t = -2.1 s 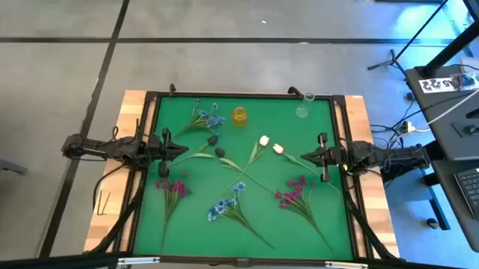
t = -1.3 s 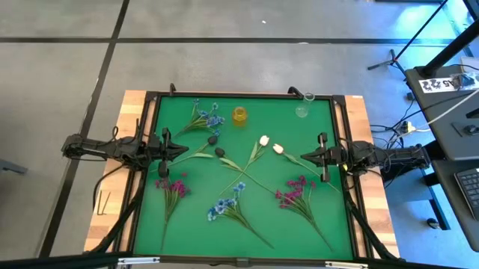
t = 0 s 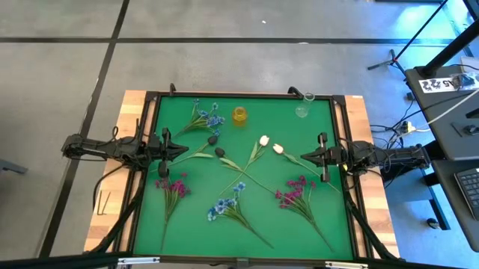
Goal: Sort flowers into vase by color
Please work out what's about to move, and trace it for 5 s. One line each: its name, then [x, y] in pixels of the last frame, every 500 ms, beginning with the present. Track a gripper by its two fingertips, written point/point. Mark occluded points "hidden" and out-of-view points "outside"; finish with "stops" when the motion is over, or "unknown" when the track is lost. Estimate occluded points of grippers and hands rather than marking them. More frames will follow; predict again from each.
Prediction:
robot's right gripper: [301, 157]/[301, 157] [301, 157]/[301, 157] [301, 157]/[301, 157] [301, 157]/[301, 157] [303, 156]/[303, 155] [306, 148]/[306, 148] [288, 155]/[288, 155] [265, 170]/[265, 167] [257, 174]/[258, 167] [251, 176]/[253, 169] [252, 177]/[253, 170]

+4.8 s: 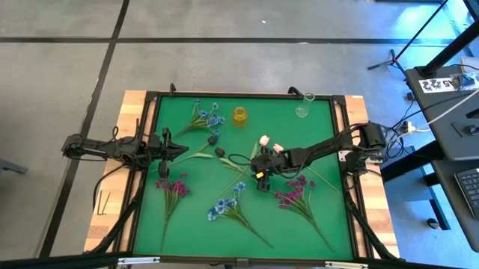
black tulip: [239, 169] [239, 169] [239, 169] [239, 169] [239, 169] [239, 168] [237, 172] [236, 170] [233, 156] stops
robot's right gripper: [252, 176]/[253, 169] [253, 175]/[254, 168] [251, 176]/[252, 169] [252, 176]/[254, 169] [251, 179]/[253, 172] [252, 180]/[254, 174] [252, 177]/[252, 176] [252, 172]/[252, 171] [252, 161]/[252, 161] [248, 164]/[248, 163] [249, 164]/[249, 164]

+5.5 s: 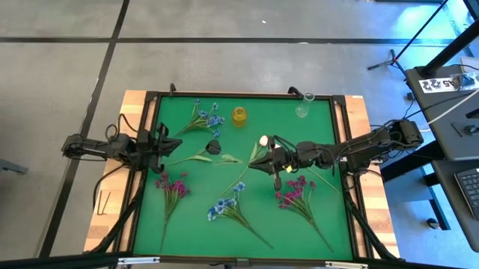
black tulip: [234, 161] [234, 156] [234, 155] [234, 155] [237, 147] [237, 146] [237, 146] [235, 147] [234, 148] [230, 142] [227, 106]
robot's left gripper: [181, 142]/[181, 142] [180, 140]/[180, 140] [191, 144]/[191, 144] [211, 145]/[211, 150] [230, 148]/[229, 162] [250, 149]/[250, 163] [250, 147]/[251, 159] [250, 152]/[250, 155] [249, 154]/[249, 154] [242, 147]/[242, 147] [236, 105]/[236, 105]
robot's right gripper: [249, 166]/[249, 166] [249, 162]/[249, 162] [249, 161]/[249, 161] [249, 161]/[249, 161] [249, 155]/[249, 155] [250, 155]/[250, 154] [249, 155]/[249, 155] [249, 155]/[249, 155] [249, 157]/[249, 154] [254, 156]/[255, 143] [261, 155]/[263, 144]

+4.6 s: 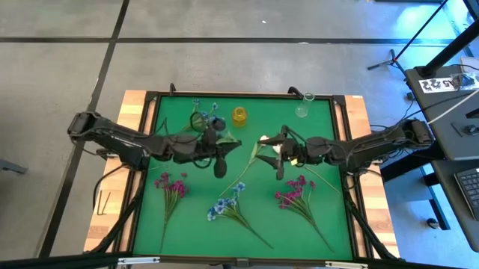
black tulip: [229, 140] [226, 97] [230, 86] [238, 90] [240, 93] [255, 90] stops
robot's left gripper: [241, 140]/[241, 140] [235, 100]/[235, 100] [236, 93]/[236, 93] [242, 99]/[242, 99] [240, 99]/[242, 102] [232, 101]/[236, 105] [231, 106]/[234, 113] [234, 134]/[235, 142] [231, 142]/[232, 149] [229, 147]/[231, 155] [229, 147]/[231, 155]
robot's right gripper: [257, 155]/[259, 142] [261, 155]/[263, 144] [261, 154]/[263, 143] [261, 154]/[263, 143] [261, 154]/[263, 143] [261, 154]/[263, 144] [262, 156]/[264, 146] [268, 159]/[270, 148] [282, 163]/[285, 154] [290, 180]/[293, 170] [303, 198]/[306, 188]

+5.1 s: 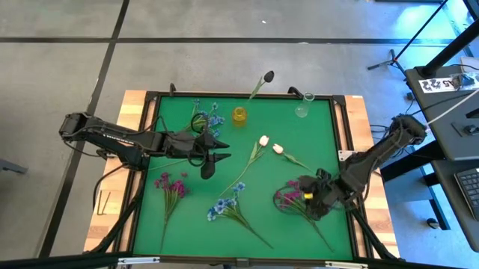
purple flower bunch: [300, 205] [300, 205] [300, 205] [299, 205] [298, 205] [292, 203] [284, 186] [275, 168] [268, 150] [263, 134] [259, 118]
robot's right gripper: [305, 204]/[309, 194] [309, 218]/[313, 209] [309, 221]/[314, 212] [309, 222]/[313, 213] [309, 219]/[312, 215] [310, 218]/[311, 217] [300, 203]/[301, 203] [290, 174]/[290, 173] [271, 157]/[271, 157] [263, 129]/[264, 129] [254, 121]/[254, 120]

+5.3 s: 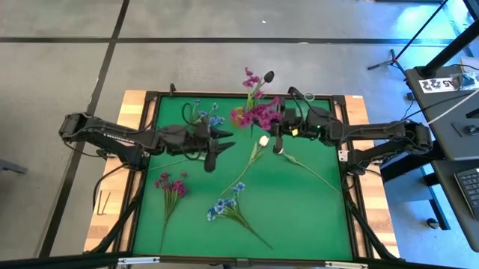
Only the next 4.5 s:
purple flower bunch: [256, 108] [256, 109] [254, 110] [253, 111] [254, 112] [252, 116] [244, 105] [239, 88] [242, 77] [247, 78]
robot's left gripper: [234, 134]/[235, 143] [243, 122]/[245, 129] [256, 124]/[258, 132] [254, 122]/[256, 130] [254, 124]/[255, 130] [255, 129]/[255, 130] [248, 122]/[248, 122] [240, 102]/[240, 102] [245, 98]/[245, 98] [244, 97]/[245, 97]
robot's right gripper: [254, 121]/[254, 121] [254, 122]/[254, 122] [254, 124]/[254, 123] [253, 125]/[253, 125] [253, 126]/[253, 125] [253, 127]/[253, 126] [256, 135]/[256, 124] [260, 152]/[259, 140] [262, 164]/[261, 151] [263, 165]/[262, 153]

